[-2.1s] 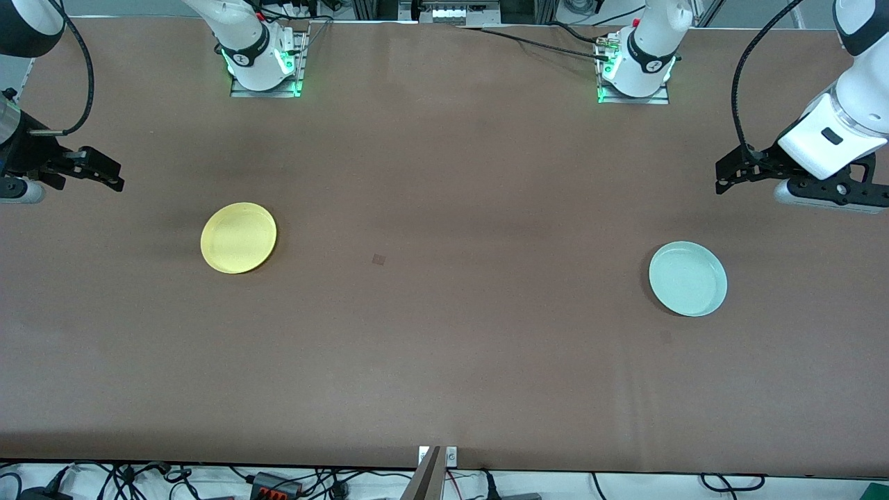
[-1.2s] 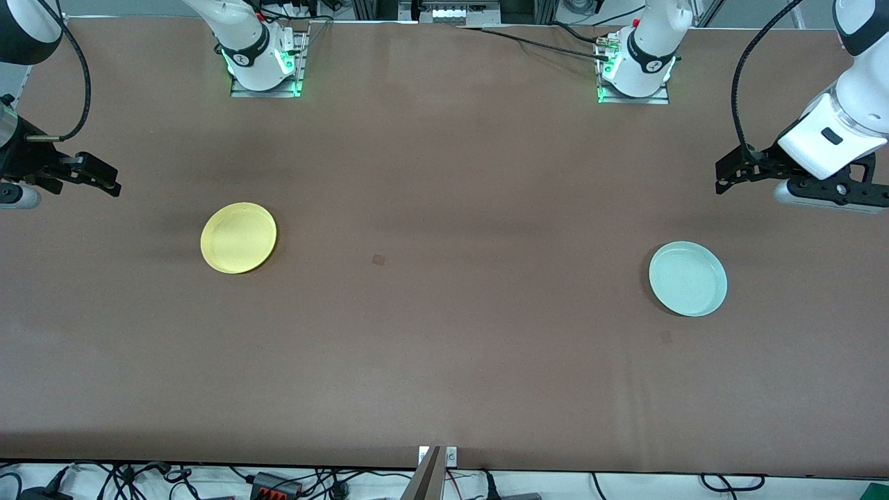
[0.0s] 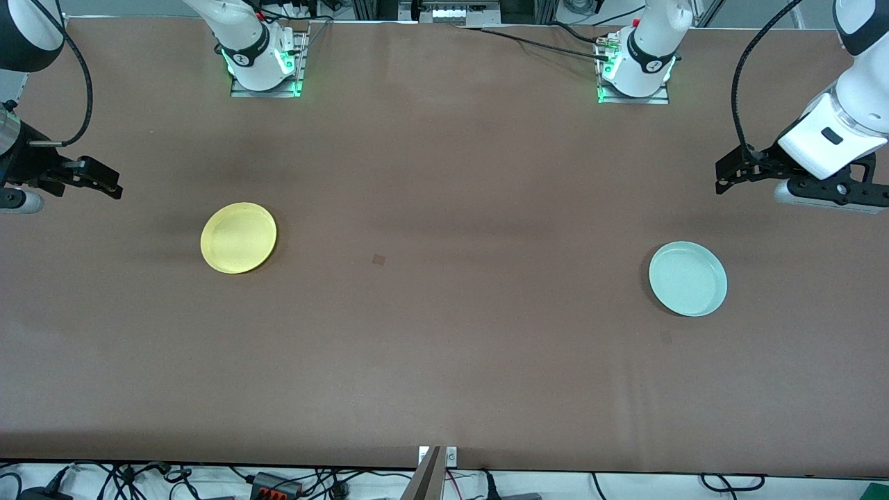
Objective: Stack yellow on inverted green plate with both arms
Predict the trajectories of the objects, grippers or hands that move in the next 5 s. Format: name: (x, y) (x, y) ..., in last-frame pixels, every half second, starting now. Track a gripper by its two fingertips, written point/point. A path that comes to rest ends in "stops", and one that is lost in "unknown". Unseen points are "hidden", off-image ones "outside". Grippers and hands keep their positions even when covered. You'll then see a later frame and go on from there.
robot's left gripper: (719, 189)/(775, 196) (719, 189)/(774, 195) (719, 188)/(774, 195) (719, 188)/(774, 195) (719, 188)/(774, 195) (717, 184)/(772, 190) (723, 201)/(779, 208) (729, 221)/(784, 226) (746, 237)/(795, 242) (727, 273)/(765, 276) (721, 279)/(754, 284)
robot's right gripper: (64, 192)/(117, 194) (76, 198)/(127, 200) (102, 208)/(154, 207) (136, 225)/(185, 221) (143, 229)/(191, 225) (141, 240)/(190, 236) (140, 244)/(189, 240) (145, 245)/(193, 241) (160, 250)/(204, 248) (172, 246)/(209, 247) (178, 242)/(212, 245)

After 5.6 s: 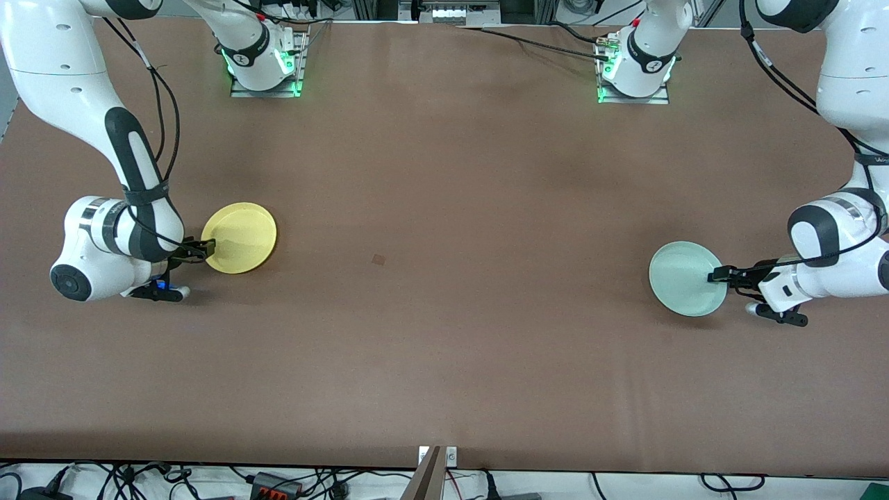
yellow plate: (239, 237) (239, 237) (240, 238) (240, 240) (239, 244) (237, 248) (235, 254) (234, 264) (239, 262) stops
pale green plate: (688, 278) (685, 278) (688, 278) (701, 289) (668, 285) (636, 280) (602, 270) (568, 251) (548, 242) (533, 241) (528, 242)
robot's left gripper: (710, 279)/(730, 284) (715, 281)/(719, 282) (721, 284)/(722, 285) (739, 296)/(740, 296) (723, 297)/(724, 297) (694, 287)/(696, 288) (638, 263)/(639, 263) (590, 236)/(590, 236) (558, 221)/(558, 220) (545, 217)/(546, 217) (541, 220)/(543, 217)
robot's right gripper: (191, 240)/(211, 242) (198, 238)/(209, 240) (201, 238)/(207, 239) (203, 237)/(205, 238) (204, 237)/(205, 237) (202, 240)/(203, 240) (190, 245)/(191, 245) (194, 253)/(195, 253) (200, 252)/(201, 252) stops

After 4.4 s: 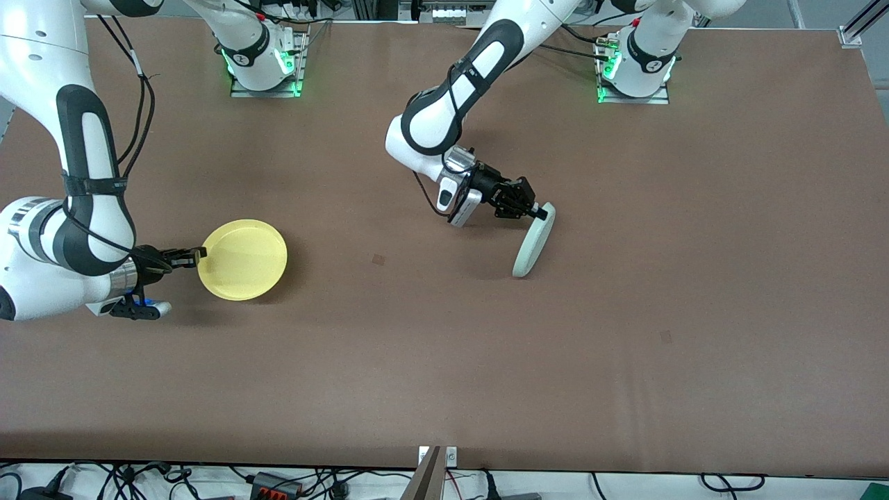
yellow plate: (243, 260) (242, 260) (240, 260) (240, 260) (239, 260) (270, 258) (332, 256) (423, 267) (484, 272) (507, 274) (517, 276)
pale green plate: (533, 240) (529, 242) (523, 243) (516, 251) (515, 265) stops
robot's left gripper: (546, 218)/(547, 217) (544, 218)/(545, 217) (519, 226)/(525, 221) (472, 238)/(503, 228) (463, 255)/(503, 243) (537, 280)/(582, 275) (634, 281)/(685, 281) (687, 228)/(741, 229) (721, 197)/(778, 199) (714, 200)/(768, 206) (721, 201)/(775, 206)
robot's right gripper: (202, 251)/(203, 251) (201, 251)/(202, 251) (200, 251)/(201, 251) (199, 251)/(200, 251) (199, 250)/(200, 250) (204, 251)/(205, 251) (282, 248)/(282, 248) (388, 254)/(389, 255) (451, 256)/(452, 256) (473, 253)/(474, 253) (486, 252)/(486, 252)

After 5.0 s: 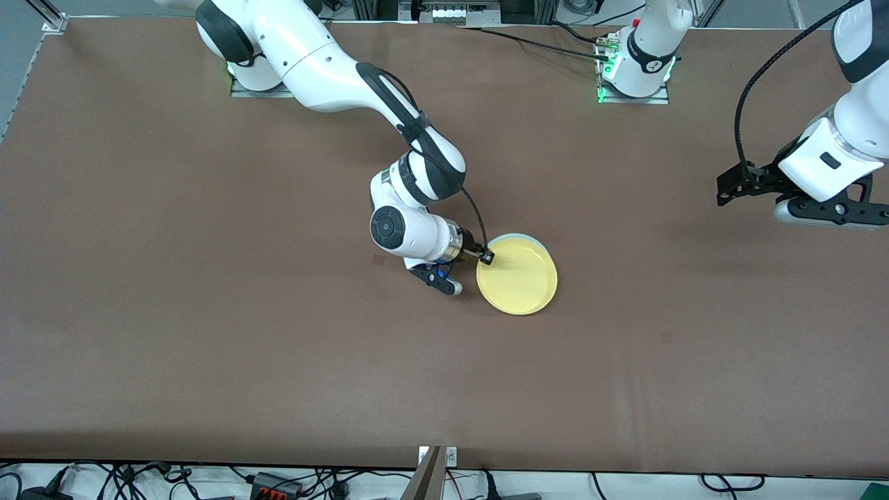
robot's left gripper: (720, 201)/(774, 206) (724, 188)/(778, 194) (737, 178)/(792, 187) (737, 179)/(793, 188) stops
robot's right gripper: (485, 252)/(486, 252) (489, 247)/(490, 248) (488, 245)/(493, 248) (469, 243)/(496, 257) (399, 243)/(439, 256) (293, 257)/(340, 263) (178, 268)/(230, 274) (77, 248)/(131, 250) (34, 229)/(91, 229) (51, 208)/(106, 208) (57, 195)/(111, 195)

